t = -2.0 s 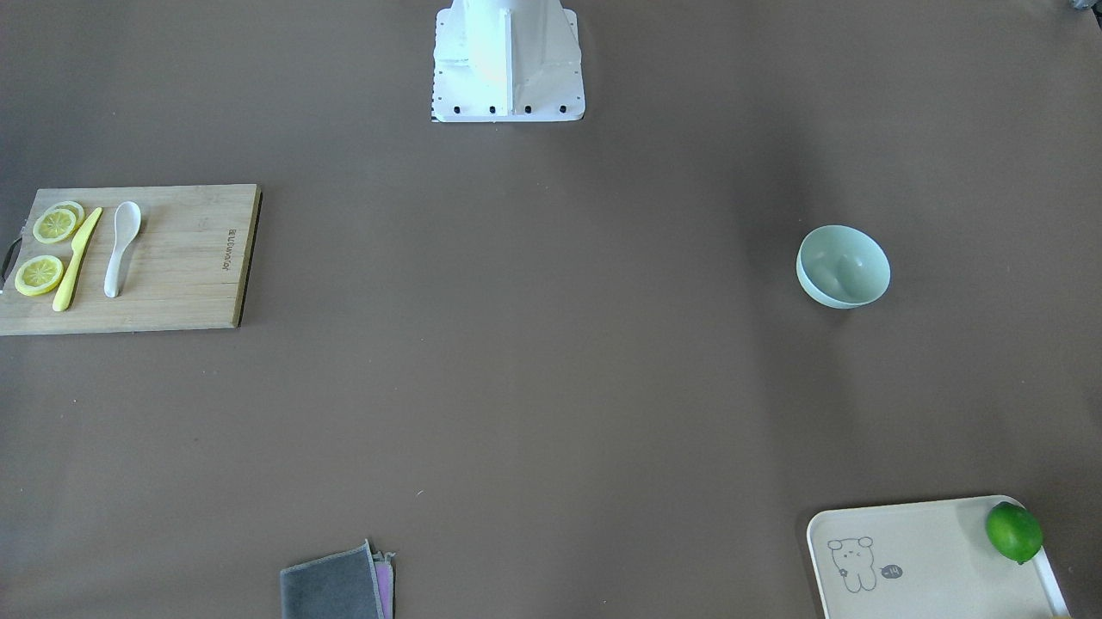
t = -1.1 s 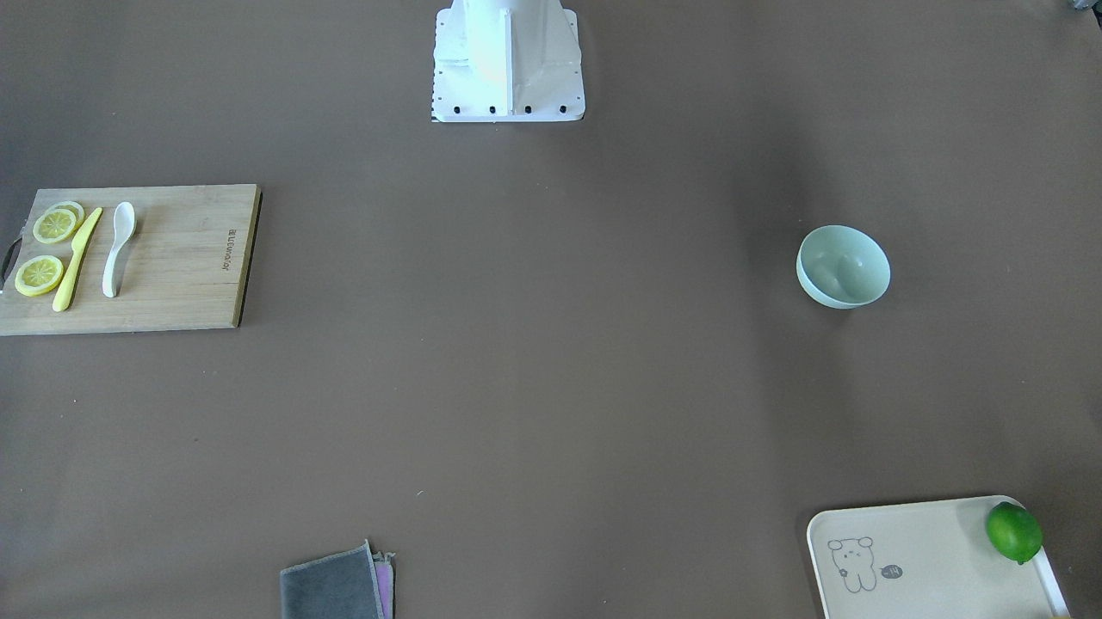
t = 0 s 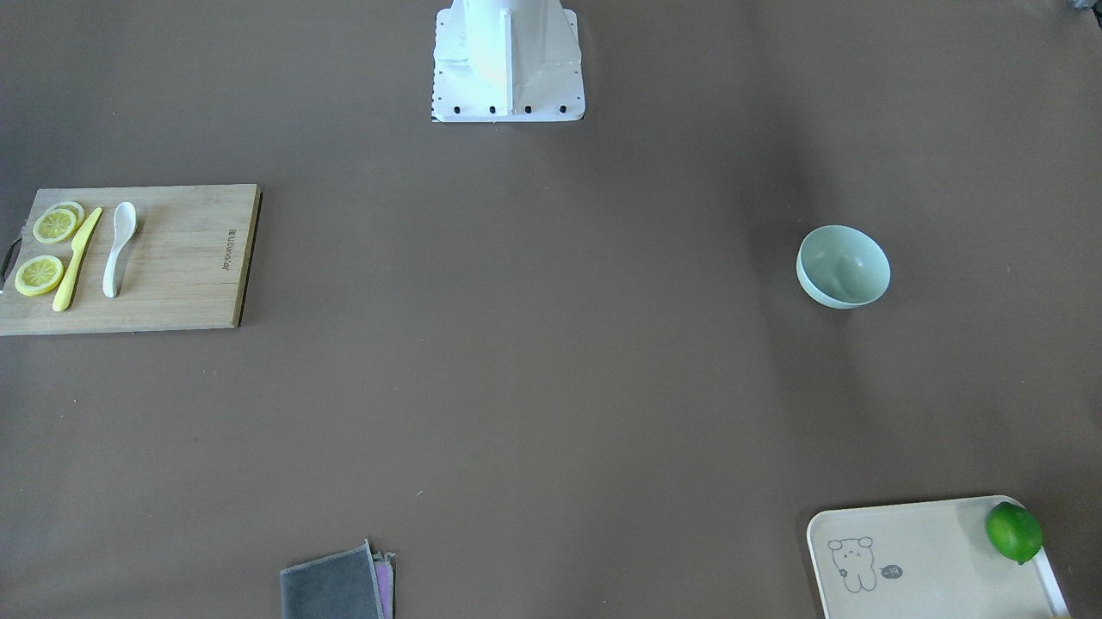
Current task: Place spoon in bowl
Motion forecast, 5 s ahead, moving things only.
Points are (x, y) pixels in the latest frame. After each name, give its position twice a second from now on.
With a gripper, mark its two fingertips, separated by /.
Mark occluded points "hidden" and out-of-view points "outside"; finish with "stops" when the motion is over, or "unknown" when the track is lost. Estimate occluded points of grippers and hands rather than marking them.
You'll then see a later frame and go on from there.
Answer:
pale green bowl: (842, 267) (842, 267) (842, 267) (842, 267) (842, 267) (835, 268) (782, 280) (694, 280) (558, 265) (525, 248) (501, 236)
robot's left gripper: outside outside/(1096, 232) (1011, 262)/(958, 255) (927, 271)/(877, 262) (905, 276)/(863, 269) (883, 277)/(868, 274) (852, 286)/(850, 285) (731, 284)/(729, 284) (604, 263)/(602, 263) (553, 240)/(551, 240) (545, 235)/(543, 235)
robot's right gripper: outside outside outside outside outside (6, 270)/outside (44, 270)/outside (128, 269)/(66, 279) (146, 255)/(86, 264) stops

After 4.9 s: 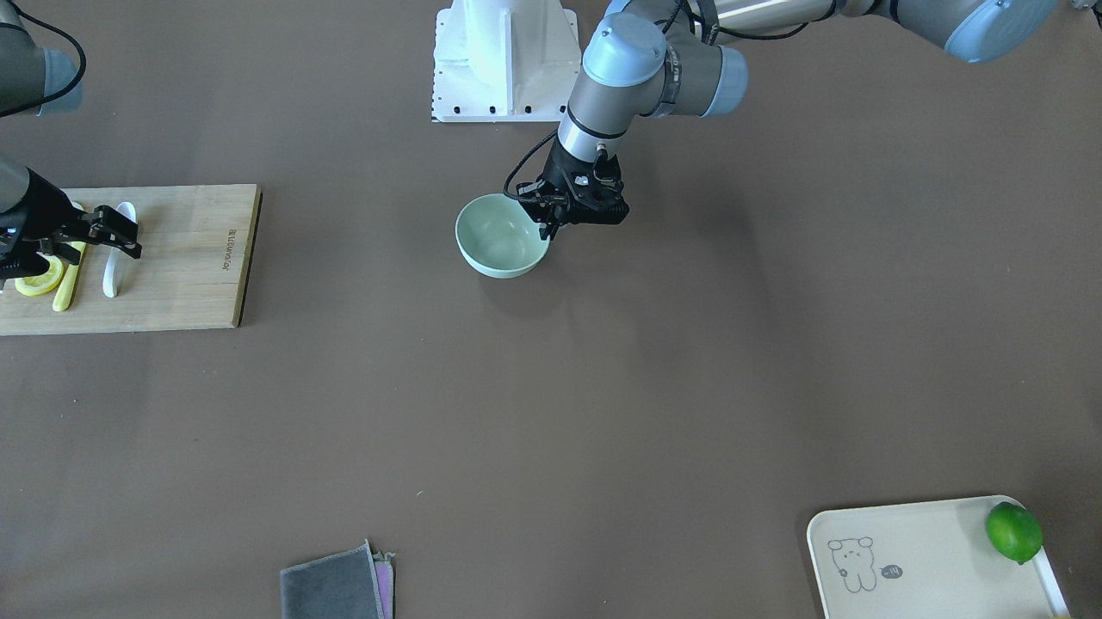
white spoon: (121, 242) (121, 242) (121, 242) (131, 243) (205, 249) (279, 255) (381, 243) (475, 233) (486, 250) (492, 260) (492, 260)
robot's left gripper: (546, 236)/(544, 236) (552, 229)/(535, 227) (592, 206)/(535, 200) (627, 209)/(566, 201) (659, 215)/(598, 205) (822, 237)/(760, 221) (980, 267)/(915, 247) (996, 270)/(932, 250) (1000, 267)/(936, 248) (1041, 262)/(975, 244) outside/(1084, 239)
robot's right gripper: (140, 253)/(82, 259) (138, 256)/(87, 261) (135, 257)/(94, 261) (131, 259)/(110, 261) (144, 259)/(133, 260) (271, 273)/(260, 274) (428, 251)/(417, 251) (484, 240)/(472, 239) (497, 245)/(452, 240) (332, 268)/(266, 267) (46, 267)/outside

